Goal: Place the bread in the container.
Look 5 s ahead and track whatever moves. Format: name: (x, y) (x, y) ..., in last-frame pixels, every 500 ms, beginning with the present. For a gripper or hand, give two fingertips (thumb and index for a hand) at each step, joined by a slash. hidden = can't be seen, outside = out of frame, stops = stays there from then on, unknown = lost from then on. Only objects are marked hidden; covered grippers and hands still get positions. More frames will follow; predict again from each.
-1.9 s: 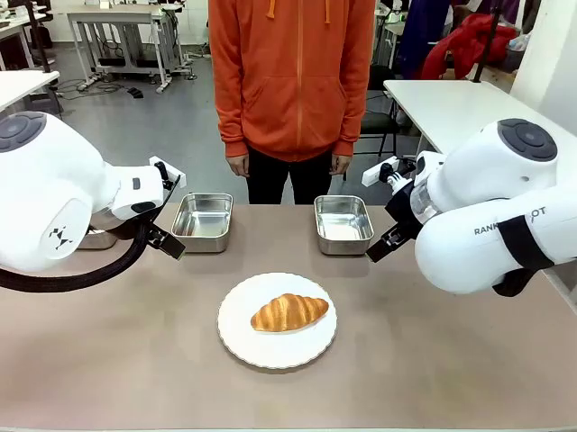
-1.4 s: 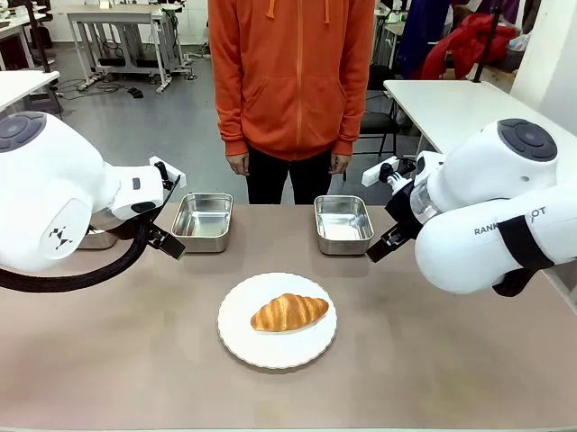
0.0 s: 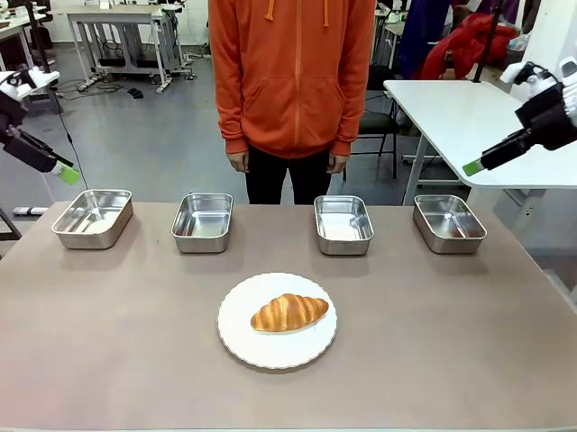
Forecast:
robot's left gripper: (84, 185)/(80, 173) (89, 186)/(83, 173) (43, 163)/(39, 154) (18, 138)/(15, 127) stops
robot's right gripper: (483, 159)/(465, 171) (482, 162)/(464, 175) (520, 136)/(503, 144) (539, 130)/(526, 136) (546, 125)/(533, 131) stops

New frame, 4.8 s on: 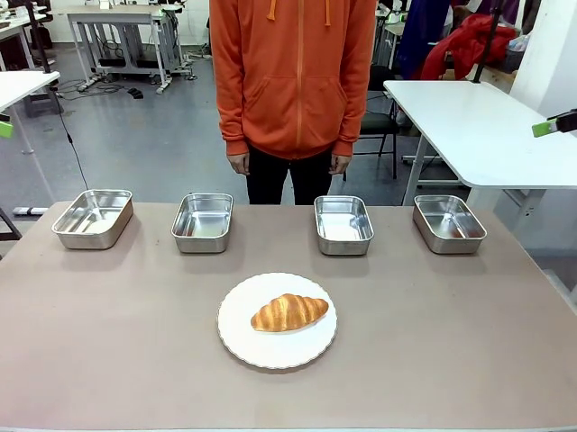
hand on the left: (248, 172)/(247, 175) (247, 172)/(246, 175) (247, 172)/(246, 175) (247, 172)/(246, 175) (247, 172)/(246, 175) (249, 172)/(248, 175) (256, 172)/(255, 176) (268, 172)/(267, 177) (280, 173)/(279, 177) (265, 171)/(263, 175) (249, 170)/(248, 174)
hand on the right: (332, 169)/(330, 174) (332, 169)/(330, 174) (331, 169)/(329, 174) (331, 169)/(329, 174) (332, 169)/(330, 174) (357, 173)/(362, 179) (397, 180)/(412, 189) (406, 185)/(424, 192) (416, 190)/(435, 195) stops
robot's right gripper: (547, 125)/(533, 130) (547, 125)/(533, 130) (547, 125)/(533, 130) (547, 125)/(533, 130) (547, 125)/(533, 130) (547, 125)/(533, 130) (547, 125)/(533, 130) (547, 125)/(533, 130) (547, 125)/(533, 130) (535, 123)/(522, 130) (416, 157)/(411, 173)

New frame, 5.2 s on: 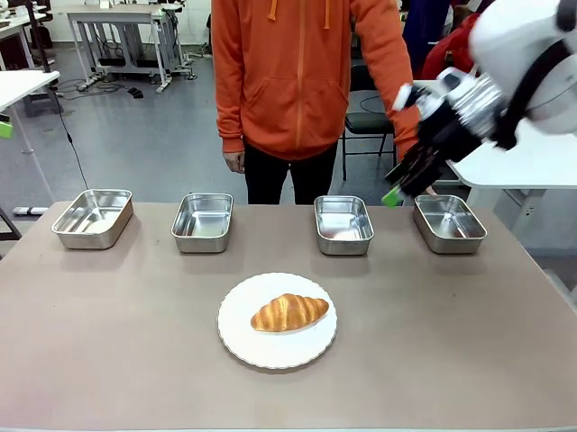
golden croissant: (289, 312) (289, 312) (289, 312) (289, 312) (289, 312) (289, 312) (289, 312) (289, 312) (289, 312) (287, 281) (322, 190)
robot's right gripper: (382, 192)/(379, 212) (359, 224)/(360, 248) (355, 224)/(357, 248) (304, 260)/(312, 290) (289, 291)/(301, 324) (286, 293)/(297, 328) (284, 301)/(294, 335) (282, 307)/(290, 335) (283, 308)/(290, 332) (281, 300)/(286, 322) (305, 171)/(298, 195)

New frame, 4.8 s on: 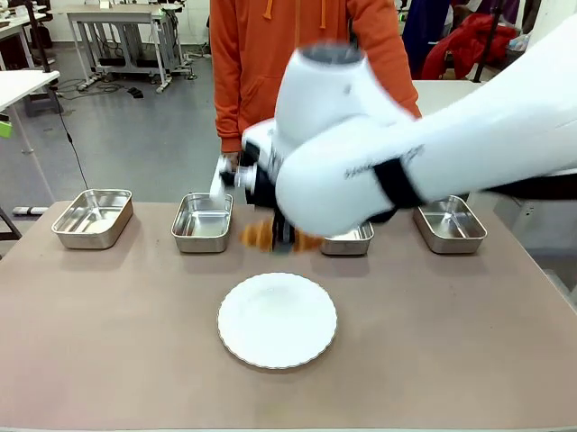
golden croissant: (282, 236) (380, 122) (425, 147) (432, 155) (451, 173) (458, 192) (455, 205) (449, 215) (442, 223) stops
hand on the right: (415, 183)/(435, 195) (414, 182)/(435, 195) (414, 182)/(435, 195) (415, 182)/(435, 195) (415, 182)/(435, 195) (416, 182)/(436, 196) (415, 182)/(432, 195) (415, 182)/(431, 195) (415, 182)/(430, 194) (401, 183)/(416, 195) (387, 184)/(401, 195)
robot's right gripper: (278, 235)/(276, 259) (381, 119)/(367, 140) (430, 149)/(411, 162) (429, 151)/(410, 164) (456, 170)/(435, 179) (465, 192)/(444, 200) (460, 203)/(439, 210) (465, 203)/(436, 212) (467, 199)/(434, 208) stops

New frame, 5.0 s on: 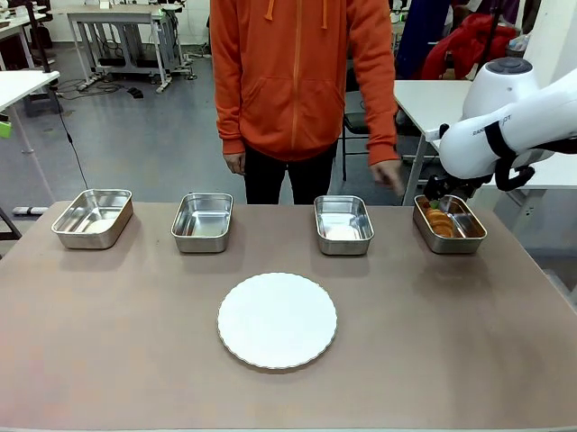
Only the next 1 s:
hand on the right: (387, 184)/(401, 195) (335, 168)/(334, 174) (328, 172)/(326, 177)
robot's right gripper: (467, 196)/(433, 205) (461, 192)/(420, 200) (459, 218)/(417, 226)

